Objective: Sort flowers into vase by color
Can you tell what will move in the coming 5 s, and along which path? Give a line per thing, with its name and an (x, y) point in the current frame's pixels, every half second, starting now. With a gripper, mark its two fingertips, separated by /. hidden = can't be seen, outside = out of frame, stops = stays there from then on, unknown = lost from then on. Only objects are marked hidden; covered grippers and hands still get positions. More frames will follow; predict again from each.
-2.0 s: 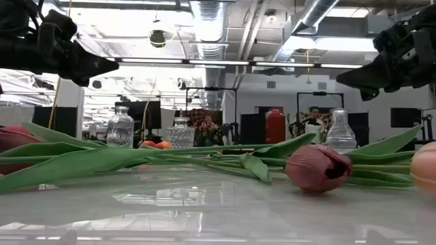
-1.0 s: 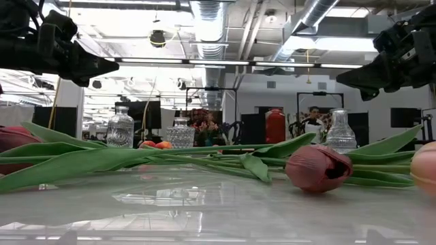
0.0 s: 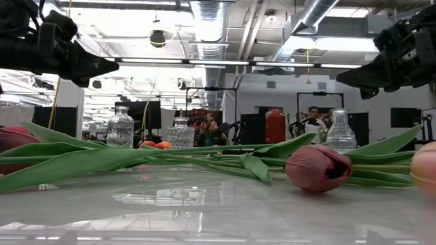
red tulip: hidden hidden hidden hidden hidden hidden hidden hidden hidden (104, 134) (133, 100)
robot's left gripper: (118, 68)/(118, 68) (118, 68)/(118, 68) (119, 74)/(119, 65) (118, 70)/(119, 53) (134, 60)/(134, 44) (128, 103)/(126, 92) (105, 135)/(99, 130) (94, 152)/(86, 150) (85, 161)/(82, 161) (96, 135)/(95, 134) (140, 86)/(140, 86)
robot's right gripper: (338, 80)/(337, 81) (336, 77)/(336, 78) (334, 76)/(332, 83) (335, 75)/(332, 85) (335, 75)/(332, 85) (335, 75)/(332, 85) (335, 75)/(332, 85) (335, 75)/(332, 85) (335, 75)/(332, 85) (335, 50)/(332, 61) (316, 40)/(314, 46)

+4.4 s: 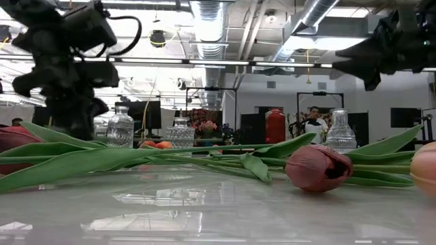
red tulip: (99, 141) (127, 107) (156, 73) (180, 45) (190, 44) (200, 43) (208, 44) (212, 47) (216, 50) (230, 52) (260, 52)
robot's left gripper: (90, 145)/(89, 144) (135, 91)/(135, 91) (168, 66)/(168, 65) (202, 57)/(203, 56) (220, 57)/(221, 55) (220, 51)/(221, 49) (220, 49)/(221, 47) (220, 50)/(221, 48) (219, 57)/(222, 45) (215, 57)/(217, 43) (208, 58)/(210, 47)
robot's right gripper: (336, 53)/(332, 65) (321, 42)/(319, 50) (285, 33)/(284, 33) (242, 36)/(241, 31) (220, 51)/(217, 42) (225, 64)/(222, 54) (226, 65)/(223, 55) (224, 61)/(223, 59) (224, 62)/(224, 61) (245, 64)/(245, 64) (281, 36)/(281, 36)

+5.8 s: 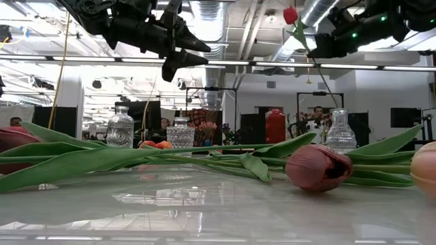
red tulip: (309, 53) (309, 58) (314, 69) (325, 83) stops
robot's left gripper: (208, 61)/(210, 52) (208, 62)/(210, 53) (208, 63)/(210, 53) (207, 64)/(210, 54) (207, 64)/(210, 54) (207, 64)/(210, 54) (206, 69)/(208, 59) (205, 69)/(207, 58) (168, 98)/(170, 85) (186, 91)/(191, 84) (199, 108)/(207, 101)
robot's right gripper: (309, 56)/(309, 56) (309, 64)/(311, 64) (314, 69)/(316, 68) (323, 82)/(329, 80) (342, 86)/(349, 83) (358, 85)/(365, 85) (356, 80)/(361, 84) (354, 69)/(357, 77) (347, 65)/(349, 74) (330, 76)/(333, 83) (320, 73)/(323, 81)

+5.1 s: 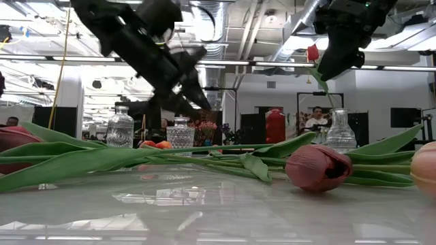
pinkish-red tulip: (198, 152) (198, 152) (198, 152) (217, 152) (230, 116) (234, 74) (238, 32) (240, 28) (242, 25) (244, 21) (245, 21)
robot's left gripper: (202, 119)/(211, 113) (212, 154)/(222, 151) (214, 161)/(222, 159) (220, 157)/(221, 157) (228, 115)/(228, 115) (231, 61)/(232, 61) (243, 33)/(243, 33) (246, 24)/(246, 23) (248, 19)/(248, 19) (250, 16)/(250, 15) (251, 13)/(251, 13)
robot's right gripper: (319, 73)/(322, 81) (317, 73)/(320, 81) (317, 73)/(320, 81) (318, 67)/(320, 75) (315, 38)/(318, 49) (298, 23)/(301, 36) (265, 12)/(269, 23) (252, 3)/(255, 15) (250, 3)/(252, 16) (252, 4)/(255, 17) (252, 5)/(253, 11)

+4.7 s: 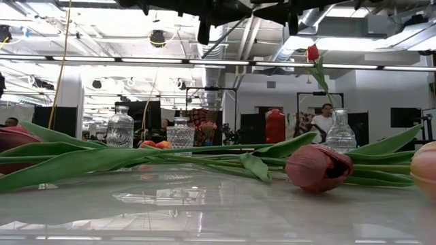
pinkish-red tulip: (245, 19) (244, 22) (289, 21) (333, 11) (363, 11) (369, 22) (361, 35) (359, 41) (356, 50) (350, 70) (349, 78)
robot's left gripper: (252, 13)/(252, 12) (250, 17)/(250, 16) (244, 31)/(249, 23) (241, 40)/(247, 33) (241, 40)/(247, 33) (241, 40)/(247, 33) (240, 42)/(246, 35) (240, 42)/(246, 35) (240, 43)/(246, 36) (240, 43)/(246, 36) (237, 50)/(243, 43)
robot's right gripper: (252, 2)/(254, 14) (253, 7)/(253, 8) (284, 17)/(284, 19) (333, 6)/(333, 7) (360, 10)/(360, 10) (366, 15)/(366, 15) (358, 25)/(359, 25) (353, 33)/(355, 33) (350, 41)/(351, 41) (345, 48)/(351, 48) (347, 50)/(357, 50)

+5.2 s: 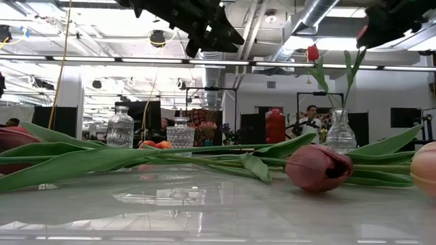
light pink tulip: hidden hidden hidden hidden hidden hidden hidden hidden hidden (299, 145) (310, 118)
mauve tulip: (276, 165) (276, 165) (276, 165) (276, 165) (277, 165) (278, 165) (279, 165) (279, 165) (268, 164) (260, 163) (262, 163)
peach-pink tulip: (381, 167) (381, 167) (381, 167) (381, 167) (381, 168) (381, 169) (381, 169) (381, 169) (367, 166) (356, 164) (360, 165)
robot's left gripper: (237, 50)/(243, 43) (236, 53)/(241, 47) (236, 57)/(242, 50) (266, 71)/(273, 65) (290, 113)/(299, 111) (293, 147)/(303, 147) (297, 154)/(307, 152) (297, 156)/(304, 156) (298, 157)/(298, 157) (302, 146)/(302, 146) (317, 105)/(317, 105)
robot's right gripper: (356, 49)/(366, 49) (369, 39)/(376, 46) (376, 50)/(385, 62) (373, 55)/(382, 66) stops

